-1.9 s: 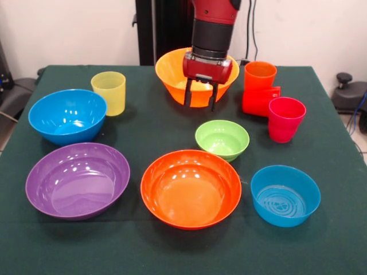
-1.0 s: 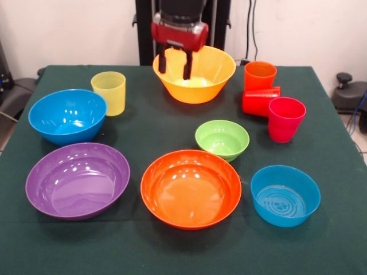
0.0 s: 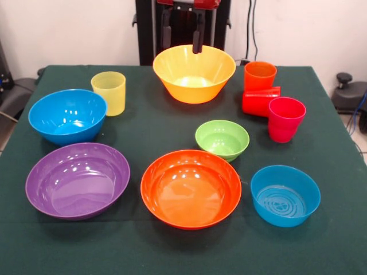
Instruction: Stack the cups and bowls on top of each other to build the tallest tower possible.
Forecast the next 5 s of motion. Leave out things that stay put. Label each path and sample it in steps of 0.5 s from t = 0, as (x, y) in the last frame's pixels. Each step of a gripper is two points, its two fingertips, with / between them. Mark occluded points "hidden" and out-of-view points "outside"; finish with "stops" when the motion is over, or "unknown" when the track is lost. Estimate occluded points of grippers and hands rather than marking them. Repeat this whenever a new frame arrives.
gripper: (194, 53)/(171, 49) (198, 60)/(174, 56) (181, 90)/(157, 85) (174, 123)/(151, 117) (206, 144)/(180, 138) (209, 156)/(184, 150) (197, 163)/(174, 157) (191, 165)/(169, 158) (187, 157)/(167, 150) (182, 153)/(162, 146) (174, 152)/(155, 145)

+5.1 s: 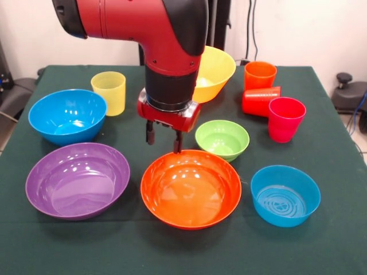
orange bowl: (191, 190) (187, 185) (187, 184) (187, 187) (187, 187) (187, 186) (186, 185) (188, 171) (190, 166) (195, 173) (201, 182)
small green bowl: (222, 141) (222, 140) (222, 140) (222, 140) (222, 140) (222, 140) (222, 140) (224, 136) (224, 135) stops
gripper: (174, 152)/(155, 145) (172, 152)/(153, 145) (171, 154)/(152, 147) (172, 148)/(153, 141) (173, 143)/(153, 136) (177, 150)/(157, 144) (184, 153)/(165, 148) (188, 158)/(169, 153) (189, 160)/(171, 155) (185, 159)/(167, 154) (175, 155)/(155, 148)

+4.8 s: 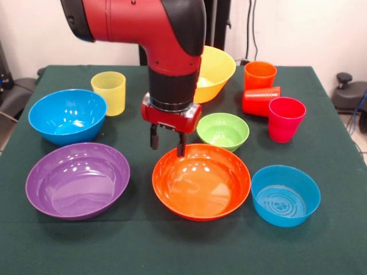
orange bowl: (201, 182) (201, 182) (201, 182) (200, 181) (195, 179) (187, 180) (192, 175) (198, 180) (200, 183) (202, 169) (206, 141)
gripper: (178, 156)/(159, 150) (169, 154)/(150, 148) (170, 160)/(151, 154) (168, 163)/(150, 157) (166, 162)/(148, 156) (170, 162)/(152, 156) (175, 162)/(157, 157) (167, 163)/(164, 163) (166, 164)/(165, 164) (167, 146)/(167, 146) (168, 115)/(168, 115)

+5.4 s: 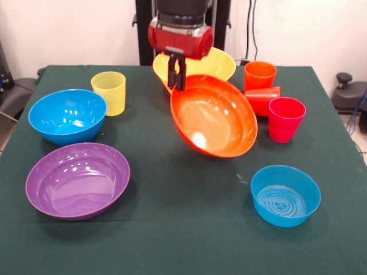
orange bowl: (214, 116) (235, 80) (228, 62) (217, 56) (215, 53) (214, 47) (206, 43) (203, 43) (208, 44) (208, 44) (204, 50)
gripper: (175, 93)/(175, 93) (199, 58)/(199, 58) (200, 35)/(200, 35) (185, 31)/(185, 31) (185, 32)/(185, 32) (187, 27)/(187, 27) (178, 21)/(178, 21) (176, 23)/(176, 23) (182, 26)/(182, 26) (181, 26)/(181, 26) (181, 25)/(179, 25)

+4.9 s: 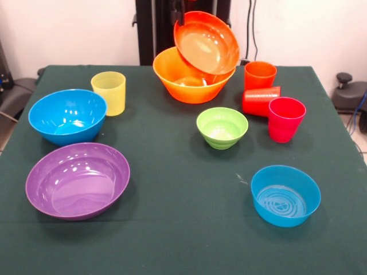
orange bowl: (206, 44) (194, 77) stops
gripper: (180, 25)/(180, 25) (188, 26)/(172, 23) (187, 26)/(172, 23) (184, 36)/(167, 33) (183, 62)/(163, 59) (172, 85)/(151, 81) (152, 112)/(132, 108) (154, 127)/(134, 123) (157, 132)/(136, 128) (151, 133)/(128, 136) (127, 151)/(105, 158)

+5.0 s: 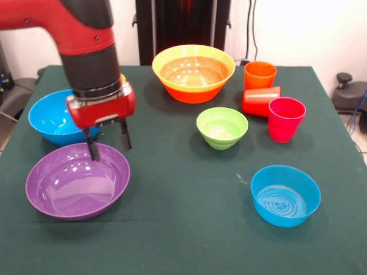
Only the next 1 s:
gripper: (129, 150)/(106, 157) (110, 167)/(87, 174) (76, 172)/(51, 177)

